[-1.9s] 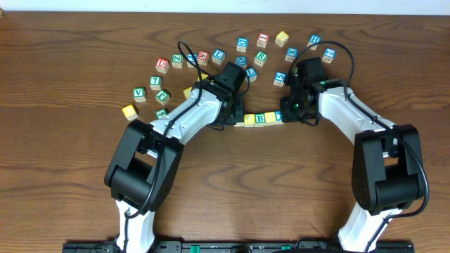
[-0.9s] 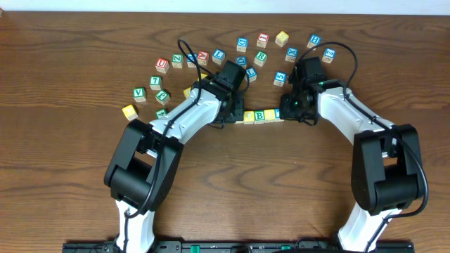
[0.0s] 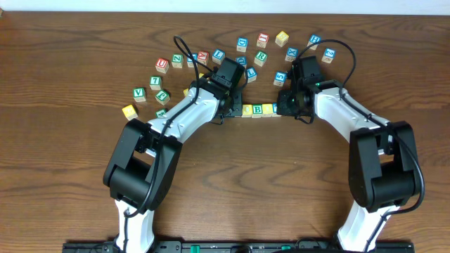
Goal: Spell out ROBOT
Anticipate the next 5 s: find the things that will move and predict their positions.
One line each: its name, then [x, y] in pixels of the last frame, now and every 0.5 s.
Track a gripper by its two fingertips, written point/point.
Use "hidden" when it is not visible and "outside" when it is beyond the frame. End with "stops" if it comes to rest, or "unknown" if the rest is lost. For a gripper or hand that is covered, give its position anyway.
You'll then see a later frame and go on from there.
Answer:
robot's left gripper: [230, 108]/[231, 108] [228, 107]/[229, 107] [227, 107]/[228, 107] [227, 107]/[228, 107] [227, 108]/[228, 108] [227, 109]/[228, 109] [226, 110]/[227, 110] [221, 109]/[223, 109] [216, 108]/[218, 108] [194, 92]/[195, 92] [172, 90]/[173, 90]
robot's right gripper: [282, 107]/[282, 107] [279, 105]/[279, 105] [278, 105]/[278, 105] [279, 107]/[279, 107] [280, 108]/[280, 108] [281, 109]/[281, 109] [282, 111]/[282, 111] [282, 106]/[282, 106] [280, 105]/[280, 105] [281, 92]/[281, 92] [241, 83]/[241, 83]

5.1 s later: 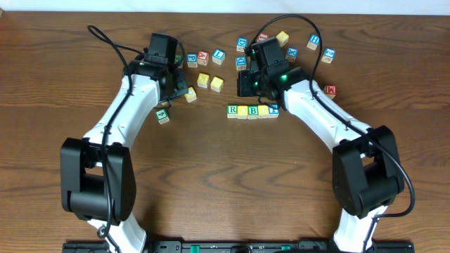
robot's right gripper: [240, 83]/[240, 83] [228, 92]/[228, 92] [229, 99]/[229, 99] [229, 101]/[229, 101] [230, 102]/[230, 102] [230, 102]/[230, 102] [237, 98]/[237, 98] [239, 101]/[239, 101] stops

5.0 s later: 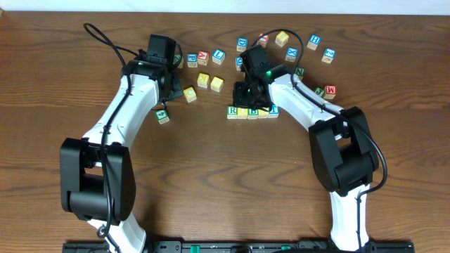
robot's right gripper: [239, 102]/[239, 102] [240, 97]/[240, 97] [262, 99]/[262, 99] [263, 101]/[263, 101] [263, 101]/[263, 101] [261, 100]/[261, 100] [261, 100]/[261, 100] [259, 101]/[259, 101] [259, 101]/[259, 101] [259, 101]/[259, 101] [263, 99]/[263, 99]

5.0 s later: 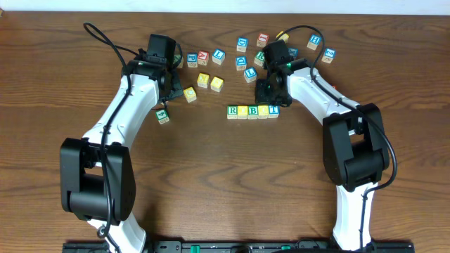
robot's right gripper: [263, 100]/[263, 100] [267, 99]/[267, 99] [269, 100]/[269, 100] [269, 101]/[269, 101] [277, 93]/[277, 93] [279, 109]/[279, 109] [277, 121]/[277, 121] [278, 118]/[278, 118] [278, 117]/[278, 117] [277, 117]/[277, 117] [281, 117]/[281, 117]

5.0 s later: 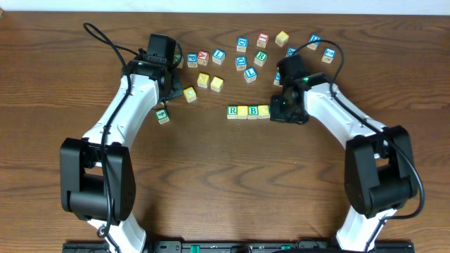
robot's left gripper: [163, 92]/[164, 92] [163, 92]/[164, 92] [163, 92]/[164, 92] [163, 92]/[164, 92] [163, 92]/[164, 92] [161, 89]/[162, 89] [115, 77]/[153, 69] [108, 81]/[151, 72] stops
robot's right gripper: [281, 117]/[281, 117] [288, 108]/[288, 108] [286, 116]/[286, 116] [283, 114]/[283, 114] [280, 114]/[280, 114] [296, 102]/[298, 103] [304, 98]/[337, 101] [321, 114]/[361, 115] [322, 154]/[362, 157] [326, 113]/[366, 114] [321, 137]/[357, 136]

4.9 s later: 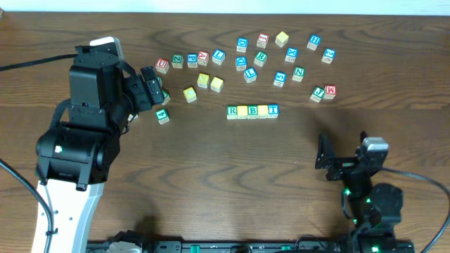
robot's left gripper: [108, 82]/[152, 72] [108, 82]/[152, 72] [108, 82]/[152, 72] [108, 83]/[152, 74] [88, 81]/[131, 67] [88, 124]/[128, 115] [103, 144]/[142, 141] stops
robot's right gripper: [323, 134]/[360, 133] [320, 144]/[356, 143] stops

